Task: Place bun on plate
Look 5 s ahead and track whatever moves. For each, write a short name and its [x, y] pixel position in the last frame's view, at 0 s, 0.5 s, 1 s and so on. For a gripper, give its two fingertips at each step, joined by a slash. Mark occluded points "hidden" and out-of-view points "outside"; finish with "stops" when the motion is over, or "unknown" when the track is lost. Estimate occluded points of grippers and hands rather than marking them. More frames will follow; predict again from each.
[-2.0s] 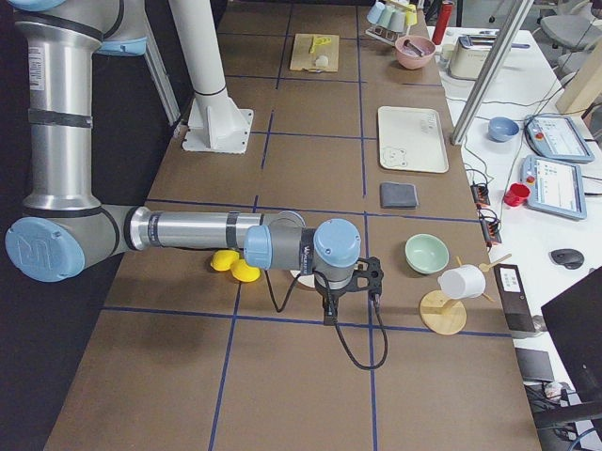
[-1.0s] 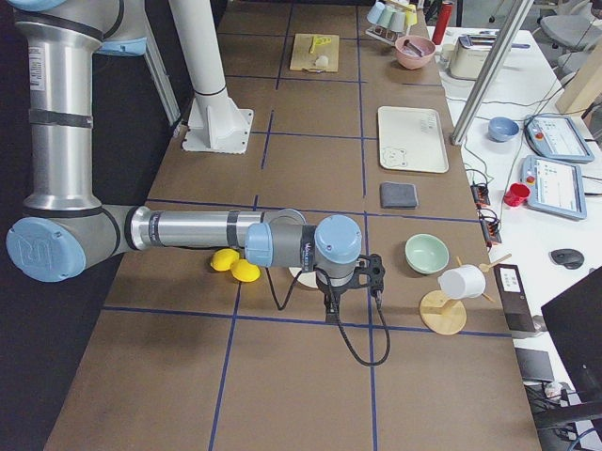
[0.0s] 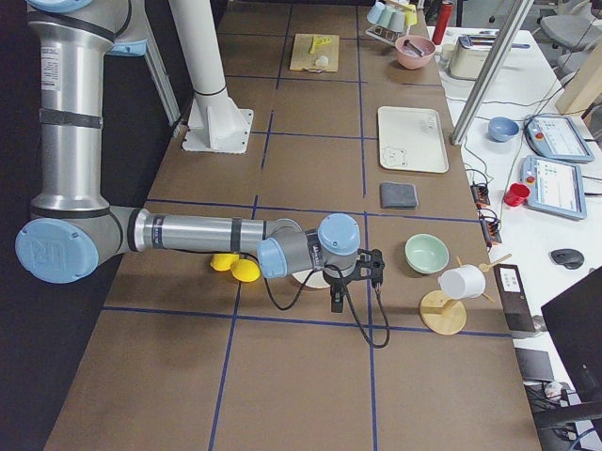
cream round plate: [319, 259] [319, 259] [319, 259] [319, 259] [319, 257] [319, 250] [346, 190] [344, 162] [338, 140] [333, 126] [332, 128]
robot's right gripper: [338, 274]/[337, 305] [334, 277]/[332, 305] [324, 277]/[322, 304] [319, 280]/[318, 301] [318, 284]/[318, 286] [319, 272]/[319, 274] [342, 219]/[342, 221] [347, 166]/[347, 167] [335, 143]/[334, 144] [326, 144]/[325, 145] [324, 145]/[324, 147]

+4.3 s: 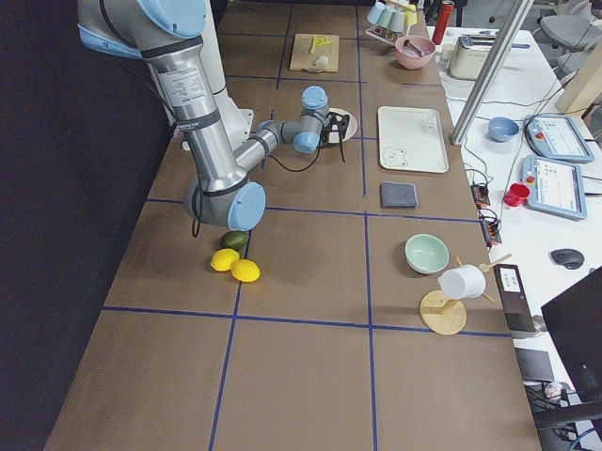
robot's left gripper: outside/[341, 0] outside/[341, 0] outside/[342, 0] outside outside/[341, 5] [332, 28]/[333, 36] [327, 45]/[328, 54] [326, 52]/[327, 61] [321, 55]/[321, 65] [318, 56]/[318, 66] [318, 59]/[318, 66]
robot's right gripper: [327, 142]/[326, 143] [325, 146]/[324, 147] [326, 136]/[322, 148] [327, 123]/[322, 142] [336, 126]/[333, 146] [348, 148]/[349, 169] [356, 192]/[362, 216] [354, 222]/[362, 247] [351, 230]/[359, 255] stops

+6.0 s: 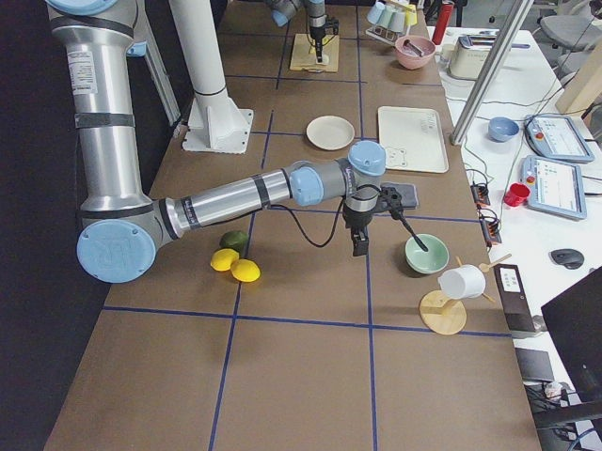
white bun: [323, 60] [330, 62] [337, 65] [342, 69] [338, 83] [333, 100] [329, 117] [328, 129] stops
robot's left gripper: [319, 61]/[319, 64] [321, 59]/[321, 61] [330, 64]/[330, 66] [339, 71]/[340, 73] [334, 87]/[334, 89] [326, 108]/[326, 111] [321, 124]/[321, 126] [325, 132]/[325, 134] [326, 132]/[326, 137] [327, 126]/[328, 137] [339, 96]/[338, 110]
robot's right gripper: [349, 229]/[356, 254] [348, 231]/[354, 258] [341, 253]/[346, 283] [340, 274]/[346, 306] [342, 280]/[349, 312] [344, 279]/[350, 311] stops

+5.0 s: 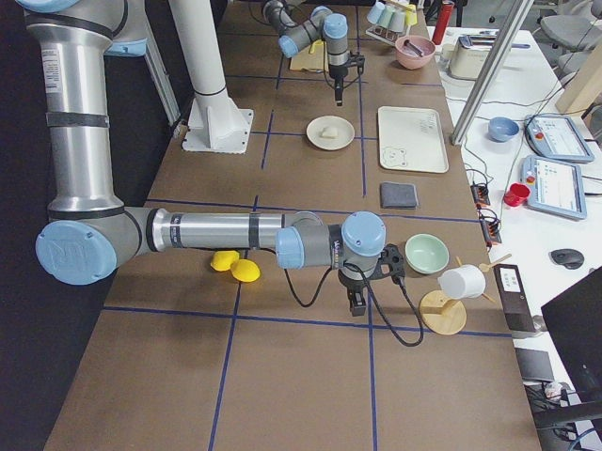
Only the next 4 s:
robot's left gripper: [340, 93]/[339, 106] [350, 52]/[346, 62] [358, 14]/[353, 23] outside outside stops
robot's right gripper: [347, 276]/[354, 308] [351, 273]/[358, 305] [340, 280]/[346, 312] [340, 284]/[344, 317] stops

